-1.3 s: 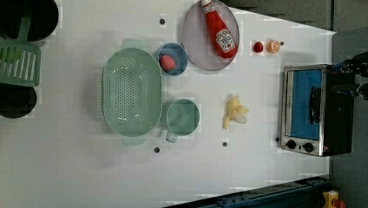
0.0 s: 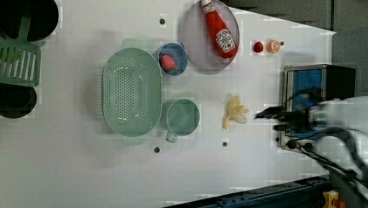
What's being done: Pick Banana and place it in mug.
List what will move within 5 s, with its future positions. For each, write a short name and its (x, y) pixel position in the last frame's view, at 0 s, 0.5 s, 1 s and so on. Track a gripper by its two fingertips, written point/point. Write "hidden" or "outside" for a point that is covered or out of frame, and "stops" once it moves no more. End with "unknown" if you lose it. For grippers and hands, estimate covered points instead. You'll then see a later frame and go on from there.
peeled yellow toy banana: (235, 112) (235, 112) (235, 112) (239, 111) (269, 107) (278, 112) (273, 122) (258, 128) (220, 124) (193, 120) (184, 117)
black robot gripper: (255, 117)/(274, 128) (242, 116)/(258, 123) (229, 116)/(243, 119) (228, 114)/(240, 115) (258, 111)/(268, 111) (267, 116)/(277, 117) (261, 126)/(270, 128) (246, 131)/(256, 134) (210, 125)/(220, 129) (186, 118)/(198, 125) (183, 110)/(201, 124)

